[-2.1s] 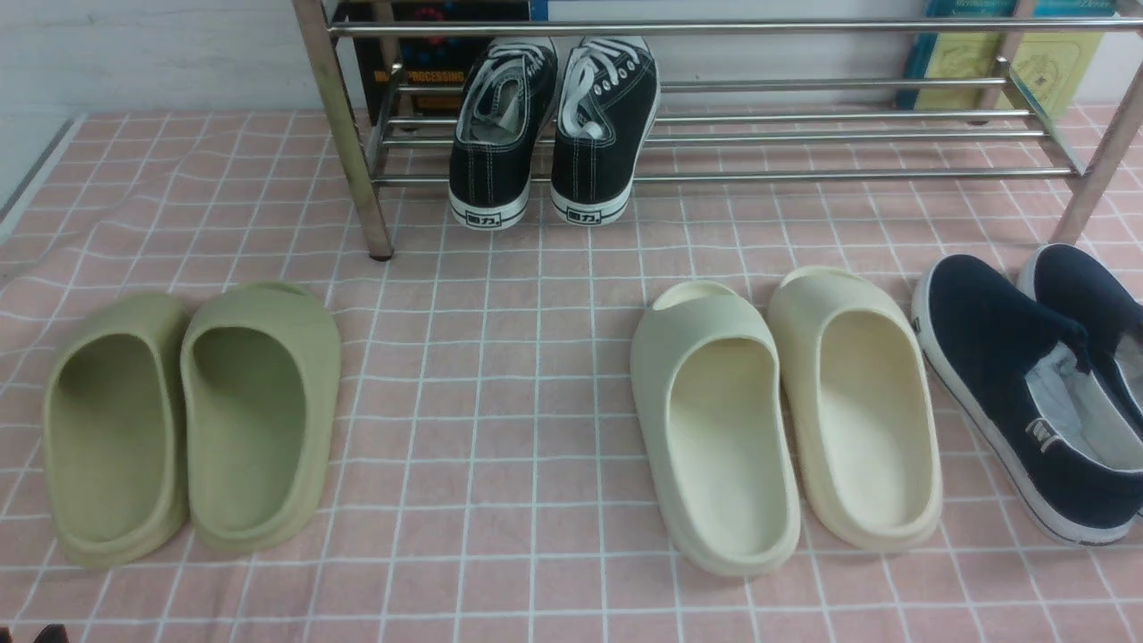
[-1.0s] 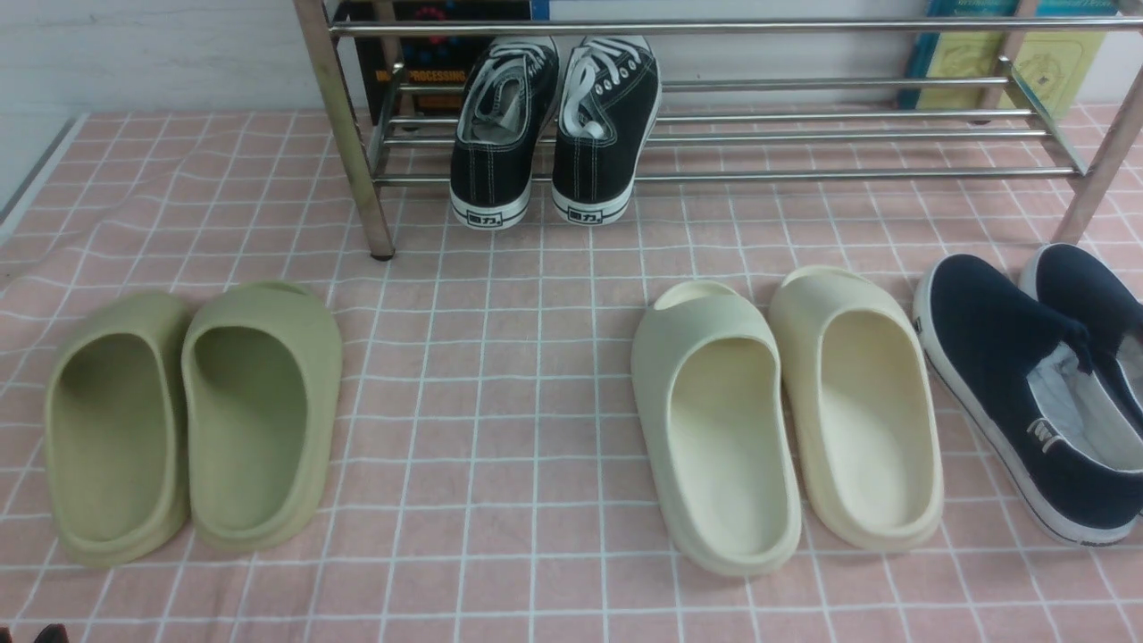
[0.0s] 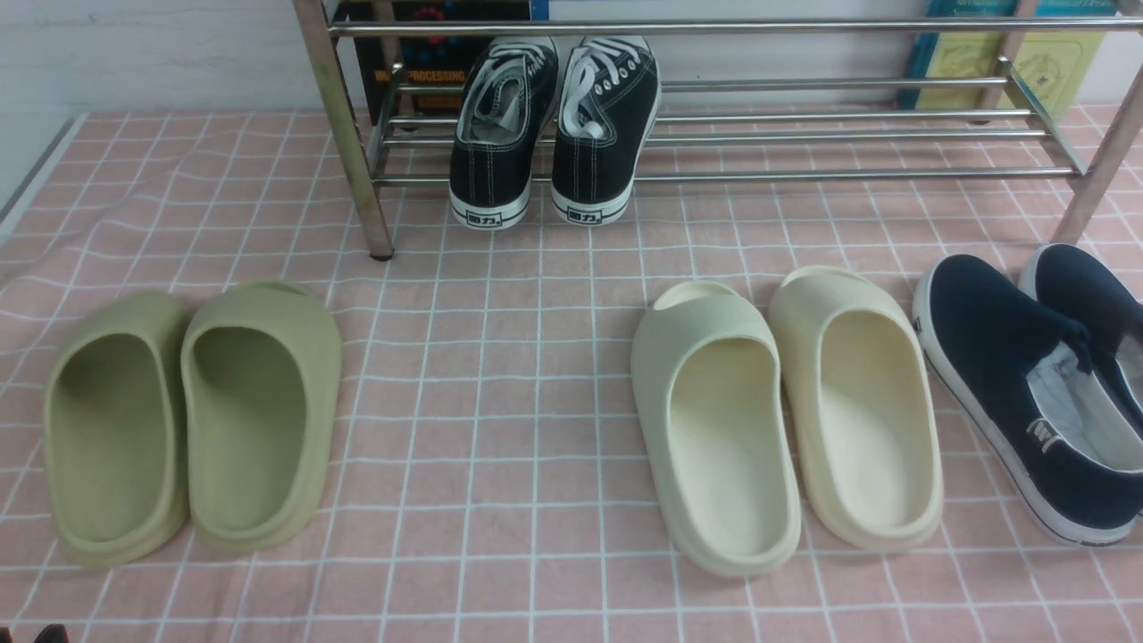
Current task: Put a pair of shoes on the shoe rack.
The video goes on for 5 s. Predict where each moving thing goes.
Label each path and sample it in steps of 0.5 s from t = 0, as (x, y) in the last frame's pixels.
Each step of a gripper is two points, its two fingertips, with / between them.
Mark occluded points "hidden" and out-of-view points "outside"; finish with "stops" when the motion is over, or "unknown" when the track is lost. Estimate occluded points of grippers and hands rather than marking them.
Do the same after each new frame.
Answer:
navy slip-on shoe: (1031, 393) (1031, 393) (1031, 393) (1031, 393) (1031, 393) (1031, 393) (1031, 393) (1032, 220) (947, 154) (899, 137) (893, 132)
right gripper: outside outside outside outside (1132, 400)/(1141, 389) (1034, 470)/(1107, 450) (1041, 473)/(1072, 455) (1050, 286)/(1077, 271) (941, 209)/(964, 195) (887, 176)/(915, 164) (873, 141)/(918, 130)

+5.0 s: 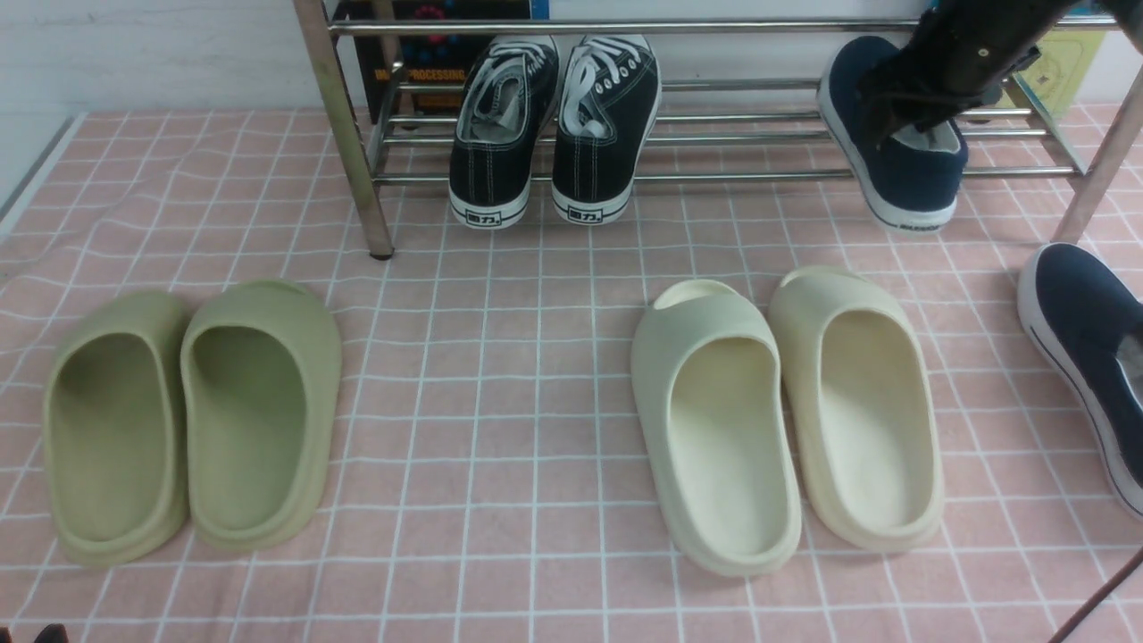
navy slip-on shoe: (893, 132) (893, 131) (888, 118) (882, 111) (881, 113) (882, 116) (882, 114) (883, 114) (892, 116) (909, 121) (909, 121)
navy slip-on shoe: (1116, 375) (1116, 375) (1116, 375) (1116, 375) (1116, 375) (1116, 375) (1119, 338) (1123, 213) (1079, 200) (1061, 141) (1056, 130)
metal shoe rack: (718, 93) (718, 93) (718, 93) (718, 93) (718, 93) (718, 93) (718, 93) (719, 93) (729, 96) (745, 102) (745, 102)
black lace-up sneaker: (500, 132) (500, 132) (500, 132) (500, 132) (500, 132) (500, 132) (500, 132) (501, 133) (512, 136) (530, 145) (530, 145)
black lace-up sneaker: (604, 129) (604, 129) (604, 129) (604, 129) (604, 129) (604, 129) (604, 129) (605, 129) (614, 131) (634, 139) (634, 139)
right gripper: (873, 141)/(918, 130) (926, 229)/(947, 224) (937, 230)/(948, 227) (971, 235)/(1016, 223) (1040, 309)/(1114, 287) (1116, 455)/(1141, 438) (1131, 422)/(1141, 409) (1111, 290)/(1123, 278) (1028, 255)/(1054, 245) (1042, 193)/(1064, 182) (1043, 182)/(1065, 171)

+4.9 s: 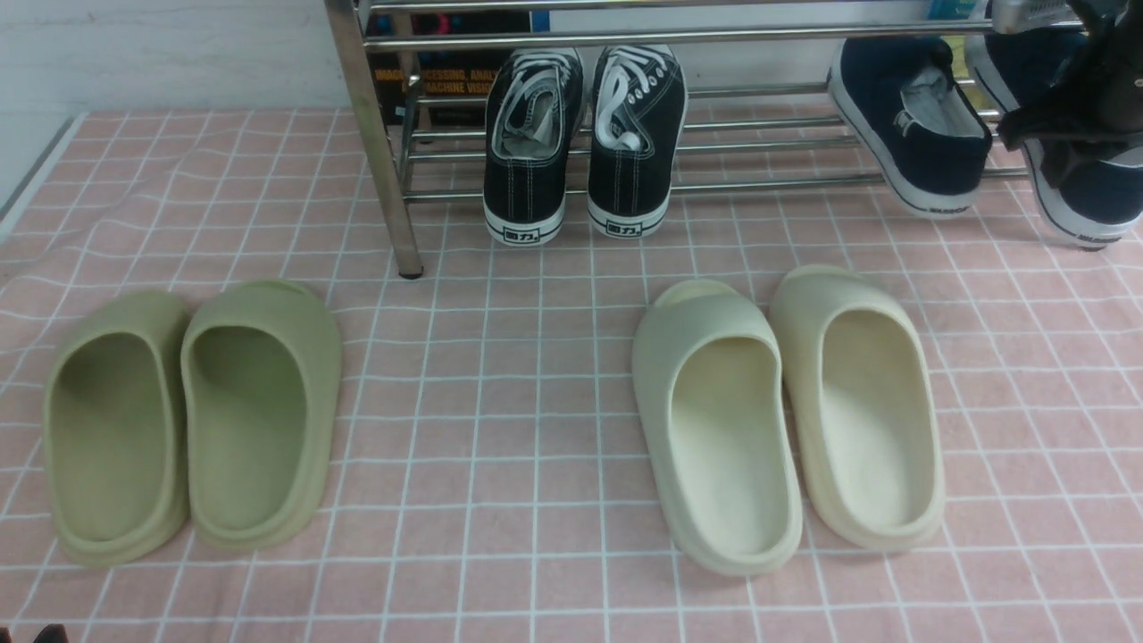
navy slip-on shoe: (1061, 132) (1037, 119) (1026, 113) stops
right gripper: (1050, 184)/(1072, 173) (1013, 172)/(1039, 161) (1003, 139)/(1051, 126) (1002, 116)/(1064, 102) outside outside outside outside outside outside outside

